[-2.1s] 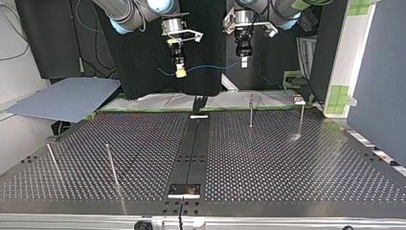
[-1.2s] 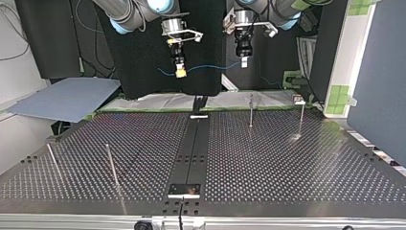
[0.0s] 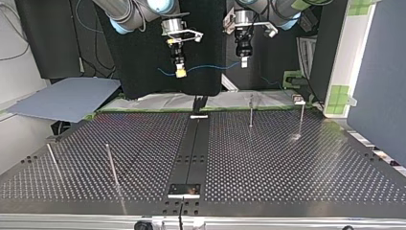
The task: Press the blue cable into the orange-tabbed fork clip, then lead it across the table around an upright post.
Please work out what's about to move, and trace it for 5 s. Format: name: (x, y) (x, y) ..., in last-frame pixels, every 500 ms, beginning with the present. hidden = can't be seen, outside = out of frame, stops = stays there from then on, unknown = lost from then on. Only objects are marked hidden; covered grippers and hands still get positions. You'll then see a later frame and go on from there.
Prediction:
blue cable: (207, 66) (207, 66) (207, 66) (207, 66) (208, 65) (210, 64) (213, 68) (216, 84) (218, 96) (218, 94) (218, 92)
robot's left gripper: (244, 66) (244, 66) (244, 66) (244, 67) (244, 67) (251, 62) (256, 66) (255, 79) (254, 84) (255, 78) (254, 87)
robot's right gripper: (181, 73) (181, 73) (181, 73) (182, 73) (182, 73) (175, 70) (176, 63) (180, 77) (186, 86) (187, 85) (183, 87)

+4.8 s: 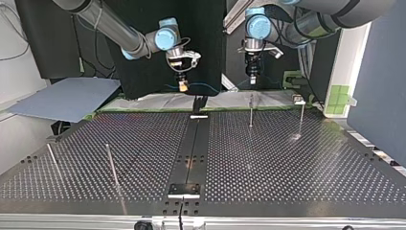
robot's left gripper: (253, 83) (260, 89) (265, 92) (264, 94) (263, 92) (263, 94) (262, 100) (264, 104) (264, 113) (262, 113) (267, 106)
robot's right gripper: (185, 87) (183, 87) (184, 91) (183, 91) (183, 89) (185, 91) (185, 92) (181, 92) (179, 97) stops

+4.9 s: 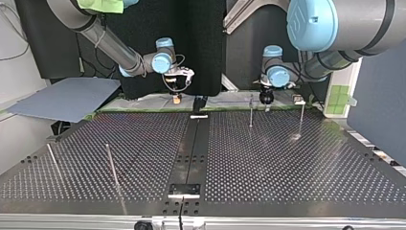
robot's left gripper: (266, 107) (266, 97) (262, 93) (257, 91) (256, 92) (256, 92) (248, 92) (245, 95) (235, 97) (239, 98) (243, 105)

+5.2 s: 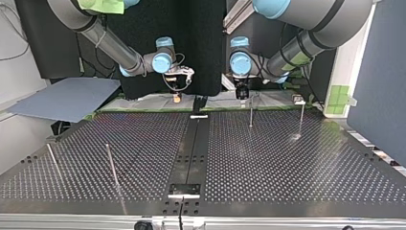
blue cable: (221, 100) (220, 101) (219, 103) (219, 104) (219, 104) (216, 108) (211, 116) (202, 129) (196, 141) (190, 153) (188, 162)
robot's left gripper: (243, 104) (239, 106) (237, 110) (238, 110) (240, 109) (240, 108) (227, 112) (221, 117) (221, 125) (219, 135) (219, 145)
robot's right gripper: (178, 98) (178, 98) (178, 97) (178, 97) (178, 97) (177, 97) (174, 107) (168, 120) (158, 132) (150, 143) (148, 147)

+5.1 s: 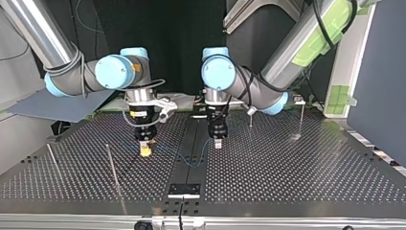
blue cable: (188, 164) (178, 175) (166, 184) (151, 190) (134, 187) (117, 185) (106, 180) (100, 173) (100, 172) (108, 170) (115, 169)
robot's left gripper: (219, 147) (216, 157) (209, 171) (201, 182) (191, 189) (174, 188) (161, 185) (156, 182) (155, 174) (162, 166) (166, 166)
robot's right gripper: (148, 148) (136, 160) (121, 166) (97, 170) (78, 173) (57, 174) (40, 172) (31, 170) (30, 168) (44, 163) (60, 155)

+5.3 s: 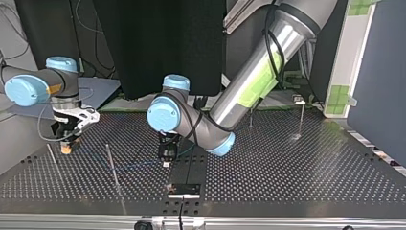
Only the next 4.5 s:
blue cable: (119, 168) (118, 166) (117, 163) (117, 163) (117, 162) (116, 160) stops
robot's left gripper: (167, 166) (163, 165) (158, 162) (159, 158) (167, 161) (172, 162) (171, 162) (171, 161) (172, 162) (174, 161)
robot's right gripper: (70, 146) (76, 141) (81, 137) (91, 129) (100, 117) (107, 103) (107, 95) (108, 91) (113, 85) (114, 80)

